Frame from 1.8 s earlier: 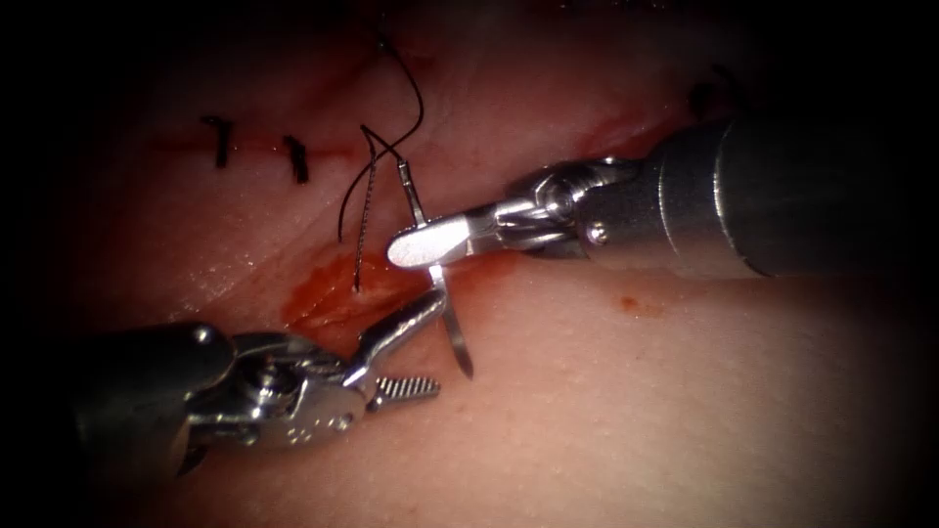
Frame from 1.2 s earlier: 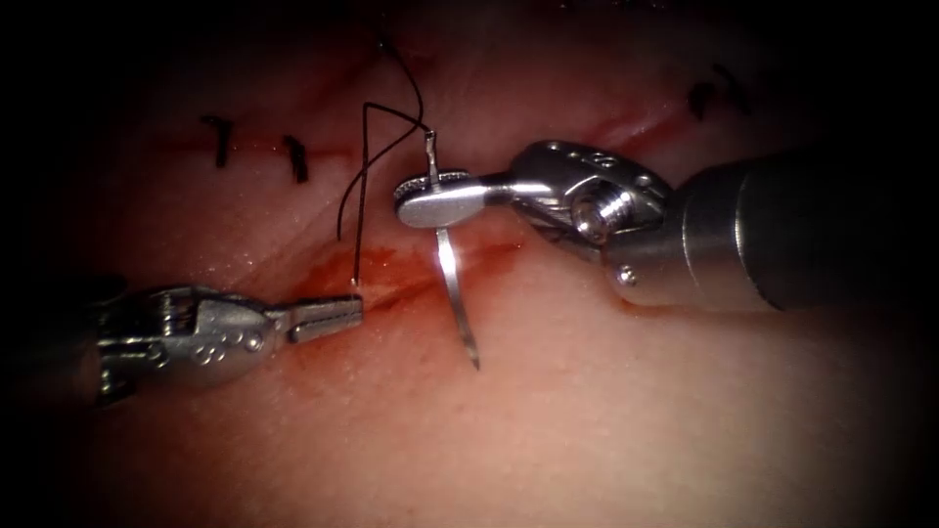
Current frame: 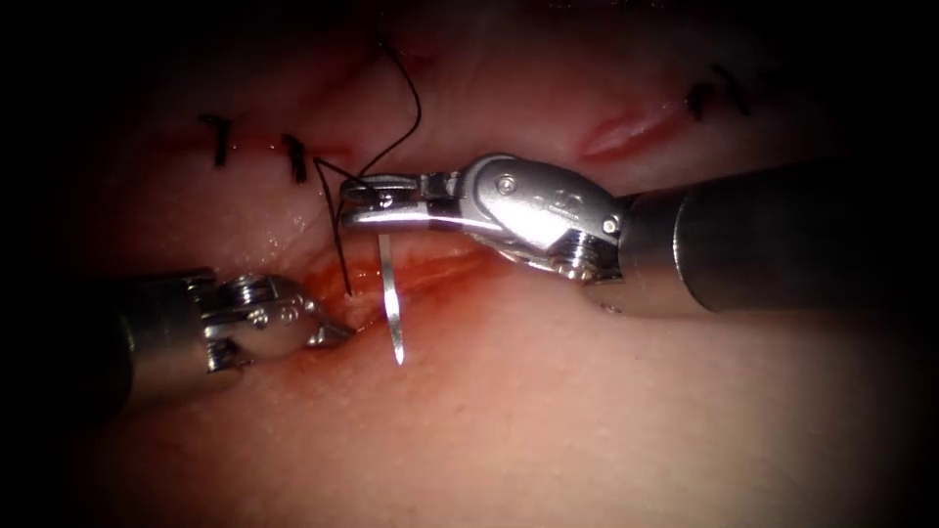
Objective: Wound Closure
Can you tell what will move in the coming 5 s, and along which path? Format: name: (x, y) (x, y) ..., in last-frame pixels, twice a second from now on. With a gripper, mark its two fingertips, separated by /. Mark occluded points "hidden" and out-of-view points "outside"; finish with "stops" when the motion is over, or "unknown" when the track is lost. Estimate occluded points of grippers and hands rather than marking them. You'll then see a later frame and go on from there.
curved suture needle: (389, 280) (396, 265) (376, 273) (356, 280) (352, 286) (351, 289) (349, 293) (340, 286) (337, 286) (338, 289) (341, 297)
black suture thread: (362, 172) (361, 173) (356, 170) (350, 168) (354, 167) (354, 172) (355, 177) (349, 183) (349, 186) (351, 189) (354, 194)
left gripper: (352, 329)/(355, 336) (361, 329)/(365, 339) (352, 329)/(355, 339) (342, 329)/(344, 339) (336, 349)/(336, 367) (351, 390)/(352, 407) (365, 430)/(368, 447) (371, 439)/(372, 456) (364, 444)/(366, 461) (357, 448)/(359, 465) (351, 452)/(352, 469)
right gripper: (342, 221)/(342, 189) (351, 211)/(349, 182) (333, 228)/(332, 198) (316, 245)/(314, 214) (318, 238)/(321, 208) (314, 248)/(315, 217) (310, 258)/(309, 226) (293, 249)/(294, 221) (291, 255)/(291, 232) (294, 264)/(293, 245) (298, 280)/(299, 262)

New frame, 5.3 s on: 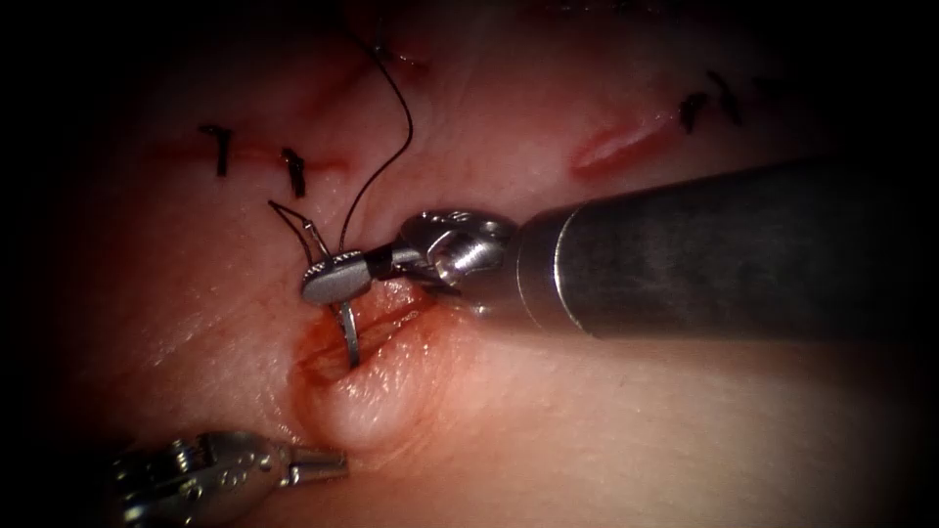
curved suture needle: (345, 308) (347, 309) (337, 321) (320, 339) (327, 347) (312, 363) (316, 361) (332, 349) (331, 354) (325, 370) (323, 387)
black suture thread: (357, 199) (358, 203) (358, 211) (358, 222) (359, 227) (353, 243) (351, 246) (353, 241) (351, 246) (351, 256) (353, 268)
left gripper: (346, 456)/(348, 472) (346, 459)/(349, 474) (345, 467)/(348, 480) (343, 477)/(346, 489) (342, 484)/(345, 498) (341, 489)/(343, 502) (339, 485)/(341, 498) (334, 479)/(337, 493) (331, 482)/(333, 495) (329, 492)/(331, 505) (330, 505)/(331, 517)
right gripper: (302, 295)/(305, 277) (306, 300)/(309, 287) (292, 313)/(295, 301) (268, 330)/(271, 319) (276, 340)/(279, 329) (272, 374)/(276, 363) (291, 391)/(296, 382) (317, 391)/(322, 384) (319, 400)/(326, 396) (314, 419)/(322, 417) (315, 436)/(323, 436)

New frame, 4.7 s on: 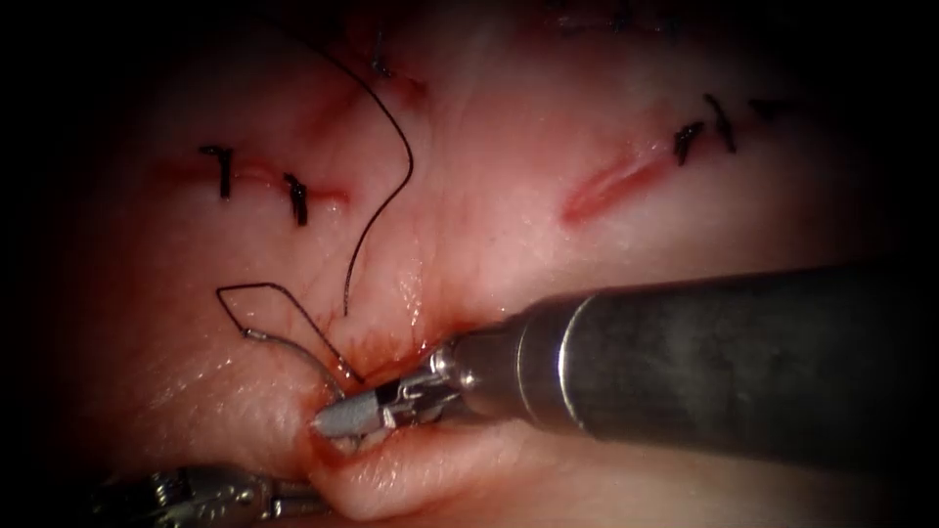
curved suture needle: (323, 375) (324, 394) (316, 387) (314, 333) (312, 295) (310, 285) (310, 284) (308, 282) (307, 281) (306, 283) (309, 294)
black suture thread: (352, 260) (354, 273) (349, 272) (347, 242) (350, 219) (352, 211) stops
left gripper: (329, 497)/(330, 510) (331, 510)/(331, 522) (325, 493)/(326, 506) (318, 464)/(319, 480) (315, 452)/(315, 469) (313, 450)/(313, 468) stops
right gripper: (312, 427)/(321, 427) (317, 443)/(324, 443) (313, 456)/(331, 432) (323, 432)/(338, 382) (344, 353)/(353, 285) (335, 304)/(335, 219) (279, 304)/(270, 214) (256, 310)/(243, 223) (251, 312)/(237, 231) (242, 294)/(236, 246) (243, 292)/(244, 266)

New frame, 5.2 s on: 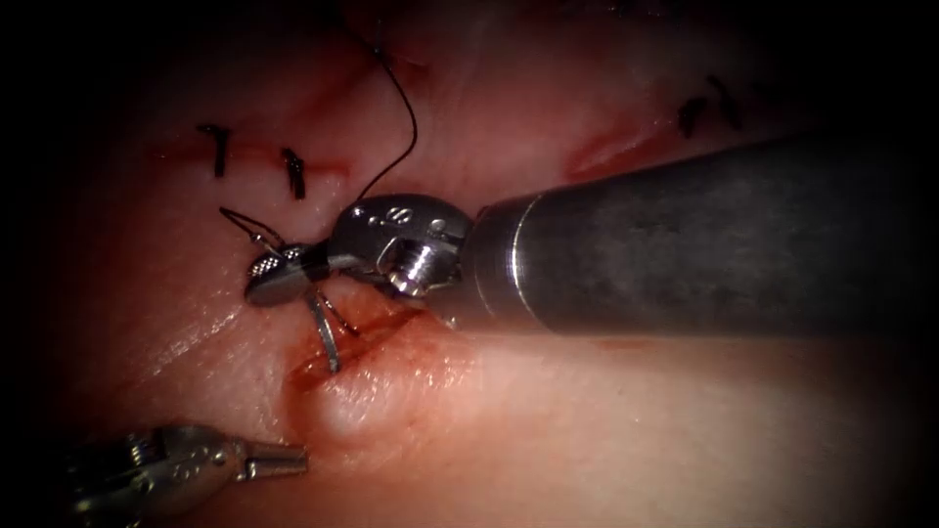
curved suture needle: (311, 301) (318, 310) (317, 317) (325, 321) (325, 329) (319, 340) (315, 352) (308, 381) (295, 453) (319, 431) (323, 363)
black suture thread: (352, 211) (355, 215) (354, 221) (353, 228) (349, 236) (346, 244) (344, 252) (342, 258) (340, 257) (342, 242) (348, 219)
left gripper: (307, 453)/(308, 469) (308, 459)/(309, 475) (310, 463)/(311, 479) (310, 468)/(311, 483) (309, 473)/(310, 488) (306, 479)/(307, 494) (302, 485)/(304, 500) (299, 488)/(301, 503) (298, 478)/(301, 494) (297, 460)/(299, 479) (279, 441)/(285, 470)
right gripper: (246, 298)/(249, 273) (256, 309)/(260, 287) (253, 317)/(259, 300) (264, 329)/(269, 318) (266, 342)/(271, 333) (260, 353)/(265, 345) (256, 366)/(261, 358) (246, 390)/(252, 383) (222, 444)/(229, 437) (239, 403)/(246, 390) (319, 330)/(325, 292)

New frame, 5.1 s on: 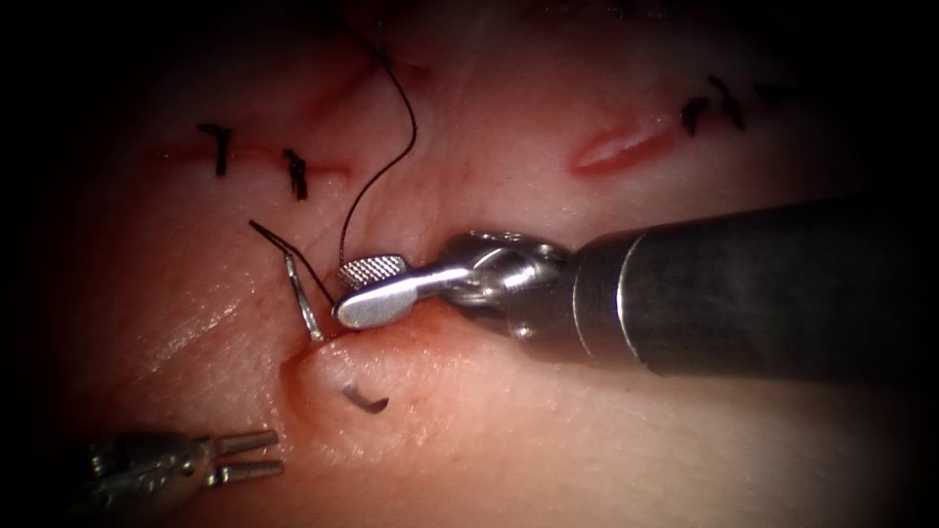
curved suture needle: (324, 349) (325, 338) (326, 331) (319, 338) (306, 375) (284, 433) (241, 481) (207, 519) hidden hidden hidden
black suture thread: (349, 214) (352, 208) (354, 204) (351, 209) (349, 213) (345, 231) (327, 290) (310, 349) (293, 385) (269, 393) (244, 397)
left gripper: (276, 437)/(282, 468) (328, 365)/(352, 426) (372, 331)/(399, 394) (382, 351)/(396, 385) (361, 379)/(371, 410) (322, 430)/(325, 459) (253, 477)/(254, 497) (198, 515)/(197, 526) outside outside outside
right gripper: (335, 315)/(340, 273) (424, 276)/(429, 210) (483, 259)/(487, 181) (481, 309)/(482, 226) (435, 399)/(424, 306) (370, 444)/(351, 349) (335, 442)/(316, 348) (313, 440)/(294, 349) (335, 421)/(323, 359) (348, 410)/(350, 396) (368, 500)/(370, 485)

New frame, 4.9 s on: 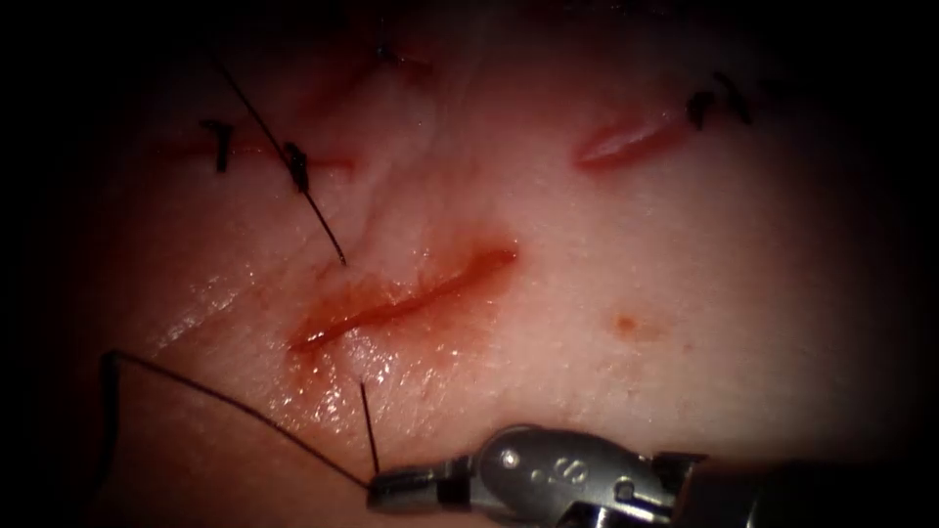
black suture thread: (249, 409) (225, 351) (213, 377) (220, 379) (226, 380) (263, 379) (345, 374) (348, 395) (350, 387) (352, 373) (352, 371)
left gripper: outside outside outside outside outside (63, 321)/(63, 329) outside (36, 254)/(39, 261) (42, 253)/(45, 262) (50, 244)/(59, 259) (48, 224)/(76, 258)
right gripper: (368, 500)/(370, 485) outside (368, 490)/(352, 380) outside outside outside (335, 526)/(305, 474) (355, 456)/(327, 367) (339, 435)/(327, 388) (321, 521)/(318, 507) outside

